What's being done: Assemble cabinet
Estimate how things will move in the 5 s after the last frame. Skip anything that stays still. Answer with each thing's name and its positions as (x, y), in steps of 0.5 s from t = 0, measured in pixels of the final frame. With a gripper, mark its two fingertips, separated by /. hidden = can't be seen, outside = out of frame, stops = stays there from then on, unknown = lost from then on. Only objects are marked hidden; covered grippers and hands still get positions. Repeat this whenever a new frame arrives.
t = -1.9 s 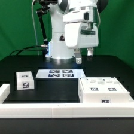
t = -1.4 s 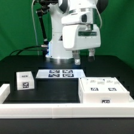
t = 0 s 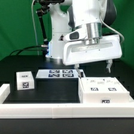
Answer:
white cabinet body with doors: (103, 92) (103, 92) (103, 92) (103, 92) (103, 91) (103, 90) (102, 88) (102, 86) (102, 83) (102, 81) (102, 81)
gripper: (83, 77)/(106, 73) (82, 83)/(105, 79) (82, 86)/(105, 82) (80, 90)/(104, 87) (85, 90)/(101, 87) (90, 89)/(96, 89) (90, 89)/(96, 88) (90, 73)/(96, 72) (93, 64)/(99, 63) (94, 63)/(100, 62) (96, 56)/(102, 54)

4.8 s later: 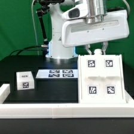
white cabinet body with doors: (102, 80) (104, 82) stops
white rectangular block with tags: (25, 81) (25, 81) (25, 81) (25, 81) (25, 81) (25, 81) (25, 81) (25, 81) (25, 81) (26, 80) (38, 67)
gripper: (95, 58)/(101, 57) (97, 55)/(102, 54) (94, 56)/(105, 54) (60, 66)/(82, 62) (29, 68)/(53, 65) (22, 70)/(46, 66) (12, 73)/(35, 71) (13, 78)/(35, 75) (15, 82)/(36, 79) (17, 82)/(32, 80) (23, 72)/(38, 70)

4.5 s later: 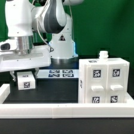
white rectangular block with tags: (26, 80) (38, 67) (54, 55) (84, 49) (88, 46) (93, 45) (99, 46) (104, 47) (108, 50) (105, 51) (104, 51)
gripper: (17, 82)/(32, 80) (23, 72)/(38, 70) (42, 55)/(59, 53) (72, 50)/(91, 48) (73, 50)/(92, 48) (83, 45)/(103, 42) (86, 45)/(106, 42) (92, 48)/(112, 45) (95, 52)/(115, 49) (91, 53)/(111, 50) (91, 53)/(111, 50)

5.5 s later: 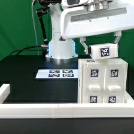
gripper: (91, 53)/(112, 50) (94, 53)/(115, 50) (98, 53)/(116, 50) (101, 52)/(114, 51) (104, 52)/(112, 52) (107, 51)/(109, 52) (108, 44)/(113, 44) (108, 41)/(116, 38) (104, 41)/(128, 35) (102, 41)/(132, 34) (101, 42)/(131, 35)

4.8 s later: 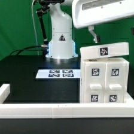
gripper: (101, 42)/(132, 35) (101, 42)/(127, 37) (99, 44)/(117, 40) (102, 47)/(112, 45) (104, 51)/(109, 49) (104, 51)/(108, 49) (101, 51)/(110, 49) (96, 52)/(114, 49) (95, 52)/(116, 49) (94, 52)/(115, 49) (95, 52)/(113, 50)

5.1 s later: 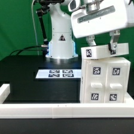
gripper: (96, 52)/(112, 50) (100, 51)/(107, 51) (104, 50)/(105, 51) (106, 44)/(109, 44) (105, 41)/(115, 38) (102, 42)/(129, 36) (101, 43)/(133, 36) (101, 44)/(128, 38) (102, 47)/(122, 43) (104, 48)/(115, 45) (102, 54)/(111, 50)

